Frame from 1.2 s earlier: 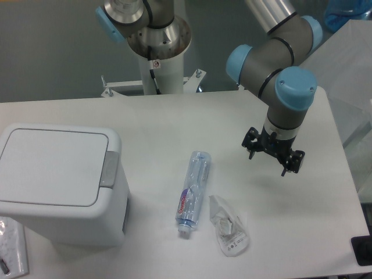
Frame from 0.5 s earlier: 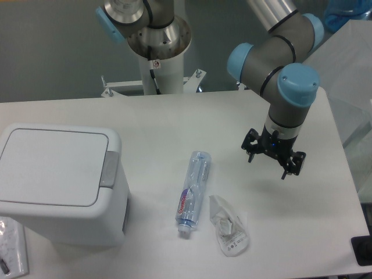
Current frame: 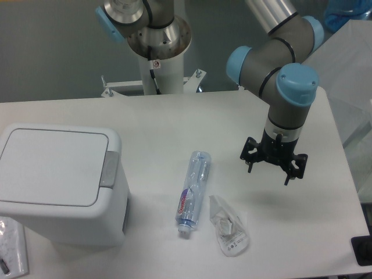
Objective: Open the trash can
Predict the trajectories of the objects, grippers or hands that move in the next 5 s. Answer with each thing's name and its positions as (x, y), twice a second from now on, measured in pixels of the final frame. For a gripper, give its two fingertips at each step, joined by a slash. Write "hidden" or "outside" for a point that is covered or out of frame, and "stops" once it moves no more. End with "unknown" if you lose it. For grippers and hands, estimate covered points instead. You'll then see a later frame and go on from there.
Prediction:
white trash can lid: (53, 167) (53, 167) (53, 167) (53, 167) (53, 167) (50, 167) (27, 165) (7, 163) stops
gripper: (286, 182)/(252, 171) (277, 191)/(242, 182) (255, 221)/(216, 218) (203, 209)/(158, 201) (146, 189)/(102, 172) (152, 180)/(111, 163) (157, 181)/(117, 165) (164, 179)/(119, 164) (216, 179)/(171, 168) (269, 187)/(232, 181) (263, 175)/(232, 161)

